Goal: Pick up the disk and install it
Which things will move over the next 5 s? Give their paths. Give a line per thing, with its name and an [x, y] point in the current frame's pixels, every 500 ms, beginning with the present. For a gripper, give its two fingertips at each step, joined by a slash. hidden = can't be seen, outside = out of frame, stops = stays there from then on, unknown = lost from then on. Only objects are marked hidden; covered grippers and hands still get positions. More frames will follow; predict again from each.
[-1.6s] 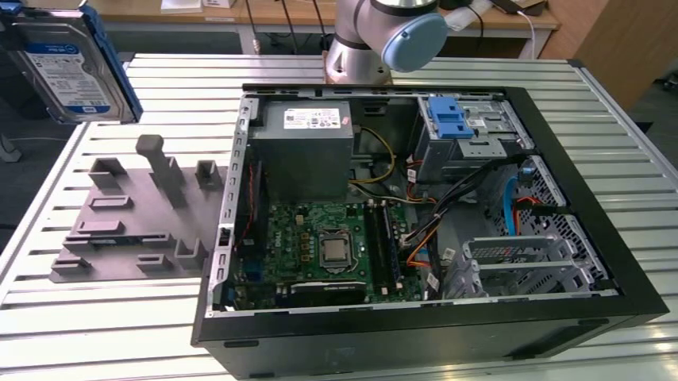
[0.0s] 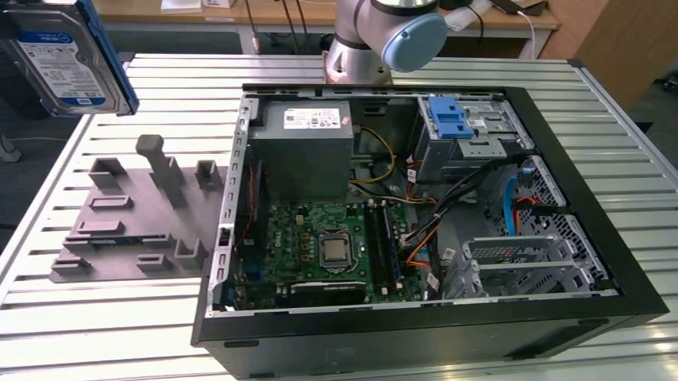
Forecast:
gripper: [28, 26]/[15, 38] [25, 22]/[13, 34] [23, 19]/[11, 31] [22, 16]/[9, 28] [20, 14]/[7, 26] stops

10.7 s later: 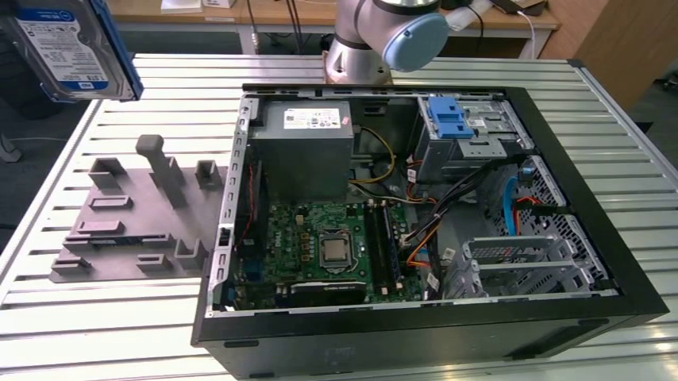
hard drive in blue caddy: [69, 39] [71, 39] [72, 39] [73, 39] [75, 39] [77, 39] [80, 39] [82, 39] [84, 39] stops
gripper: [27, 4]/[15, 15] [30, 4]/[18, 15] [32, 4]/[19, 15] [32, 4]/[20, 15] [34, 4]/[21, 15] [36, 4]/[24, 15] [39, 4]/[27, 15] [42, 4]/[29, 15] [44, 4]/[32, 15] stops

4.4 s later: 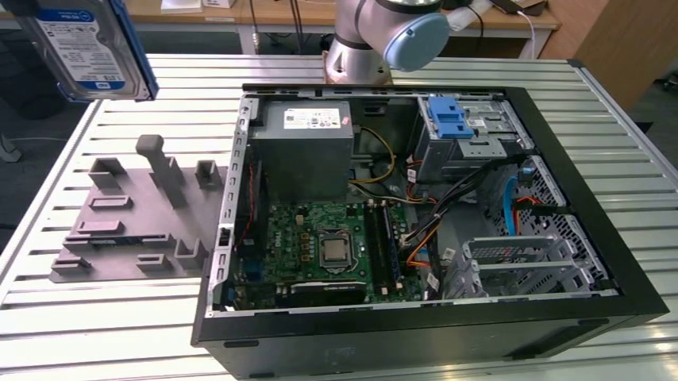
hard drive in blue caddy: [87, 39] [88, 39] [89, 38] [88, 36] [87, 34] [86, 33] [85, 30] [85, 30] [87, 30] [93, 30] [99, 30]
gripper: [47, 4]/[35, 15] [48, 4]/[37, 16] [49, 4]/[37, 16] [48, 3]/[37, 15] [47, 0]/[35, 12] outside/[33, 9] outside/[31, 6] outside/[31, 5] outside/[33, 5] outside/[39, 6] outside/[47, 6]

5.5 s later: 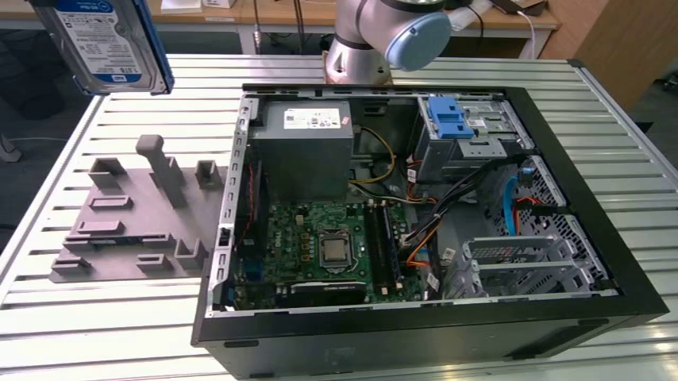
hard drive in blue caddy: [105, 31] [106, 31] [107, 31] [108, 32] [110, 32] [113, 32] [116, 32] stops
gripper: outside/[54, 6] outside/[56, 6] outside/[56, 7] outside/[56, 7] outside/[58, 7] outside/[62, 7] outside/[66, 7] stops

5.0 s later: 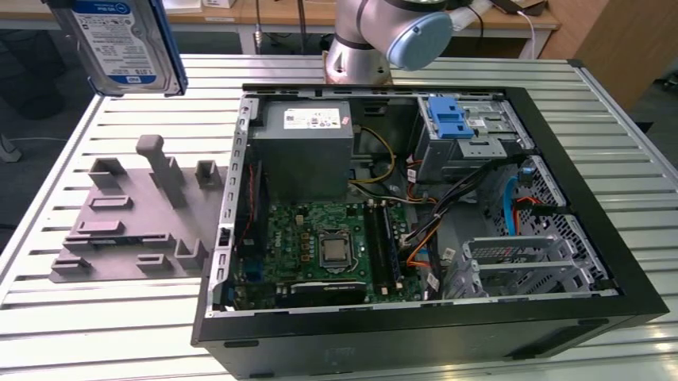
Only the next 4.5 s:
hard drive in blue caddy: [121, 32] [123, 32] [125, 32] [127, 32] [128, 32] [130, 32] [132, 32] stops
gripper: outside/[71, 8] outside/[73, 8] outside/[76, 8] outside/[78, 8] outside/[80, 8] outside/[82, 8] outside/[84, 8] stops

